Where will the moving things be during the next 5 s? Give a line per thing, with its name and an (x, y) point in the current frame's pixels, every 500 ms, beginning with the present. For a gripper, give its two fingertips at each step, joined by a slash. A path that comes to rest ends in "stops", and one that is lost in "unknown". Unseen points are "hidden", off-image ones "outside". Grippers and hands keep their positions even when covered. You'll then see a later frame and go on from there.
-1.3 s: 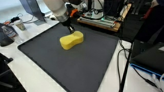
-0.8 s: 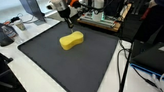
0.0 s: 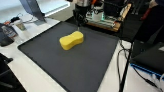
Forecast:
thin wooden stick: (78, 29) (77, 31) (75, 33) (73, 34) (69, 33) (65, 33) (62, 32) (60, 31) (56, 32) (53, 33) (50, 33)
gripper: (78, 25)/(79, 26) (80, 25)/(81, 27) (79, 28)/(80, 30) (74, 31)/(75, 33) (67, 33)/(68, 34) (63, 31)/(65, 33) (60, 28)/(61, 29) (57, 28)/(58, 29) (53, 28)/(54, 28) (47, 30)/(48, 31) (44, 31)/(45, 31)

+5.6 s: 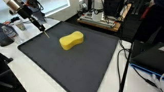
thin wooden stick: (46, 34) (52, 31) (58, 29) (63, 26) (70, 23) (75, 21) (77, 20) (79, 20) (84, 19) (90, 18) (92, 18)
gripper: (44, 31)/(44, 31) (46, 29)/(46, 29) (53, 26)/(53, 26) (63, 23)/(63, 23) (71, 21)/(71, 20) (74, 17)/(74, 17) (76, 16)/(76, 16) (76, 15)/(77, 16) (82, 13)/(83, 14) (90, 13)/(92, 14) (93, 13)/(94, 14)

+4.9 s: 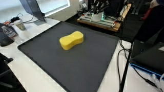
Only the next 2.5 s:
thin wooden stick: (92, 18) (95, 20) (95, 22) (92, 28) (84, 31) (76, 27)
gripper: (93, 13)/(94, 14) (96, 14)/(97, 15) (96, 17)/(98, 18) (93, 22)/(95, 24) (84, 25)/(86, 27) (74, 20)/(75, 21)

